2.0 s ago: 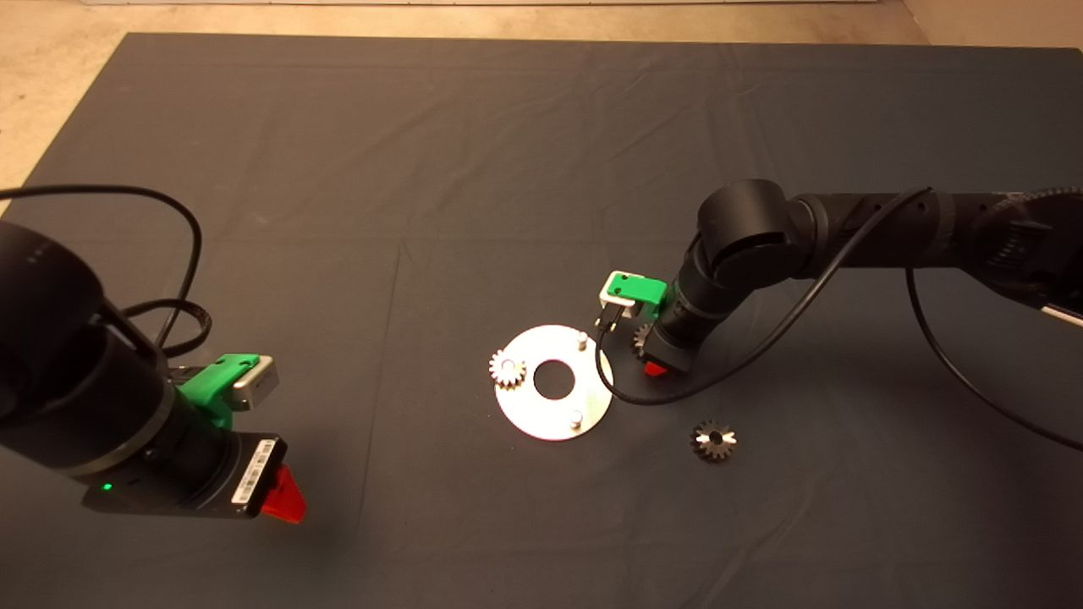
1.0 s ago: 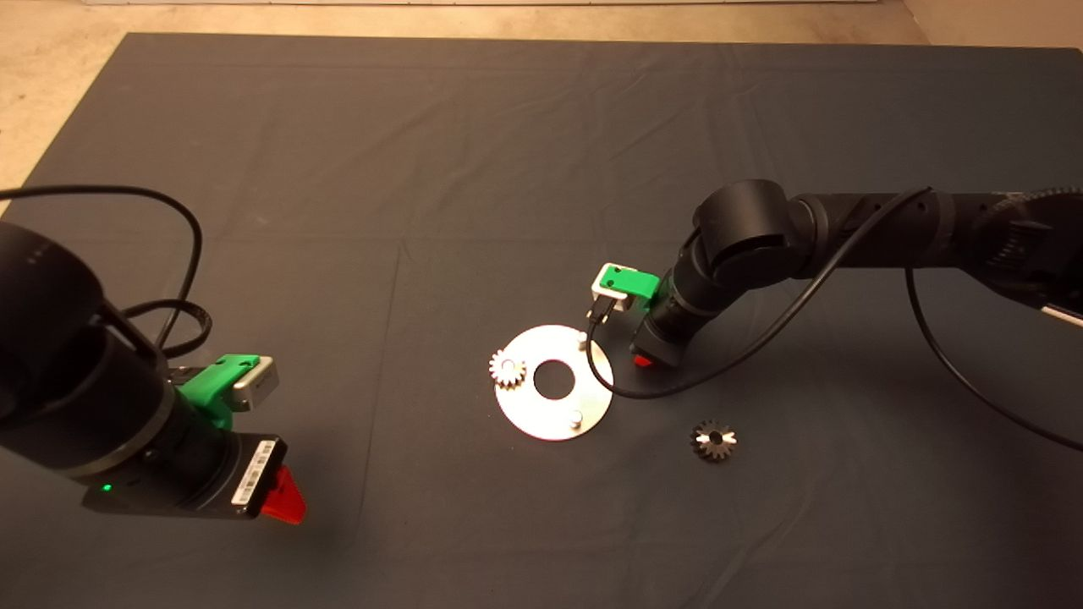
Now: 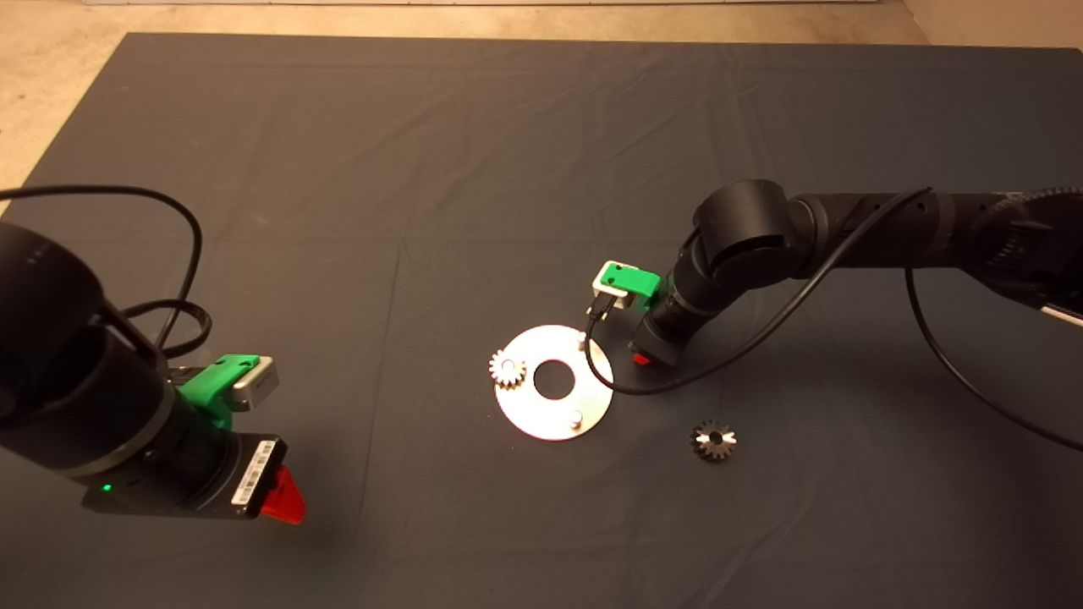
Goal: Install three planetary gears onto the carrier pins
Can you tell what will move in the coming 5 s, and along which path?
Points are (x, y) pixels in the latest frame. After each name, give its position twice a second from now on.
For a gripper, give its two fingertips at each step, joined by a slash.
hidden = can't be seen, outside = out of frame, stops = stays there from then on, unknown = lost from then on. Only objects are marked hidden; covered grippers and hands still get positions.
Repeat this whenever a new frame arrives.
robot's right gripper: (639, 354)/(651, 333) (635, 339)/(649, 318) (610, 321)/(625, 298) (593, 327)/(608, 303) (594, 325)/(609, 302) (590, 343)/(605, 320) (587, 343)/(602, 321) (575, 345)/(590, 322) stops

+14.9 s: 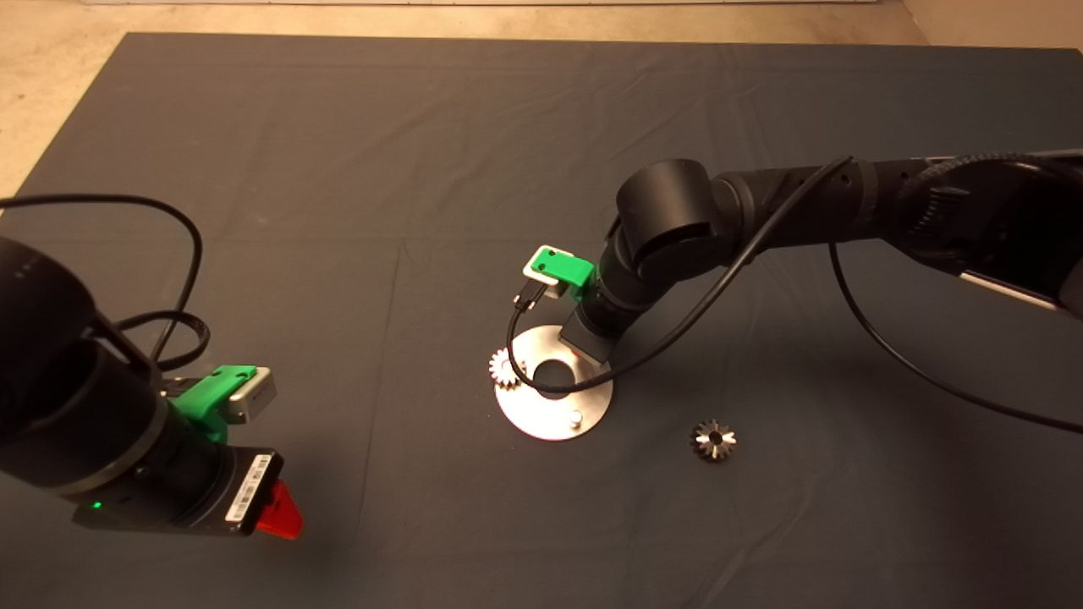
robot's right gripper: (578, 349)/(593, 327) (577, 349)/(593, 327) (576, 349)/(591, 327) (572, 348)/(588, 326) (570, 346)/(585, 325) (569, 347)/(585, 325) (569, 348)/(585, 325) (560, 356)/(579, 327) (564, 360)/(588, 323) (598, 377)/(625, 329) (655, 432)/(687, 370)

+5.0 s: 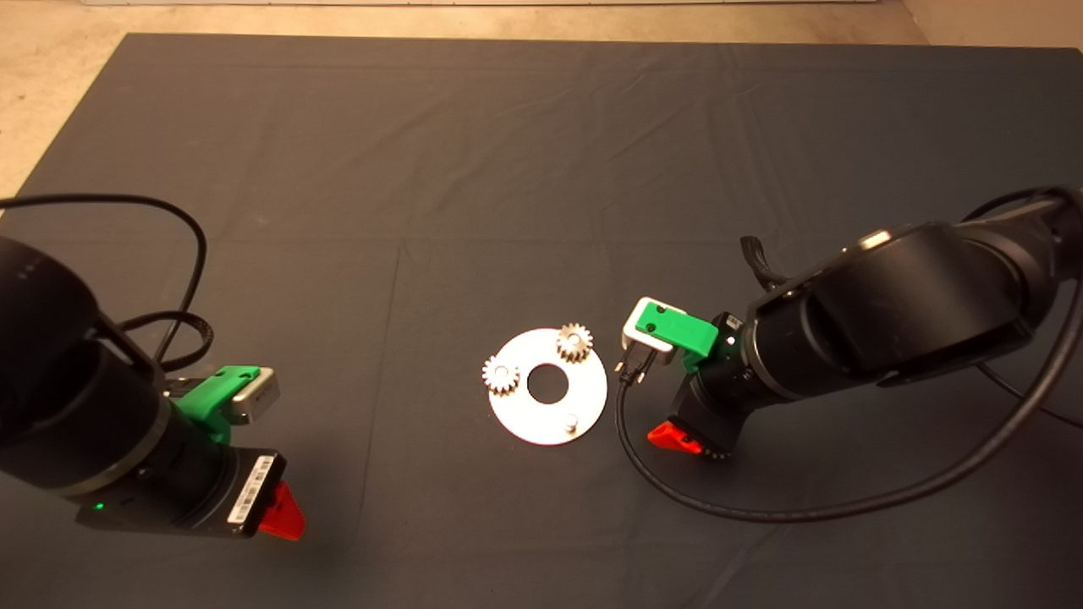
robot's right gripper: (655, 432)/(687, 370) (661, 460)/(694, 396) (666, 491)/(698, 427) (692, 480)/(721, 417) (697, 478)/(723, 414) (699, 477)/(722, 415) (716, 475)/(739, 415) (721, 477)/(744, 416) (721, 486)/(743, 427) stops

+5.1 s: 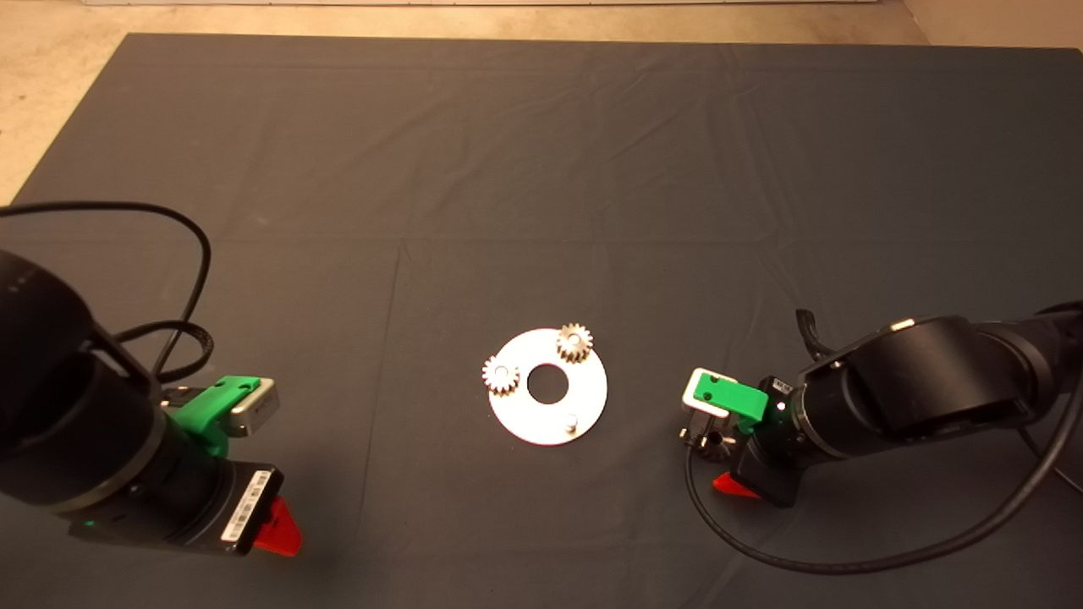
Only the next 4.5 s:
small steel gear: (714, 442) (714, 442) (712, 442) (711, 442) (709, 440) (709, 440) (708, 441) (707, 442) (705, 445) (691, 458)
robot's right gripper: (719, 480)/(736, 433) (715, 474)/(733, 427) (708, 465)/(725, 422) (706, 466)/(723, 423) (706, 459)/(721, 424) (706, 458)/(720, 424) (707, 462)/(720, 431) (708, 460)/(720, 433) (707, 459)/(719, 433) (694, 479)/(706, 452)

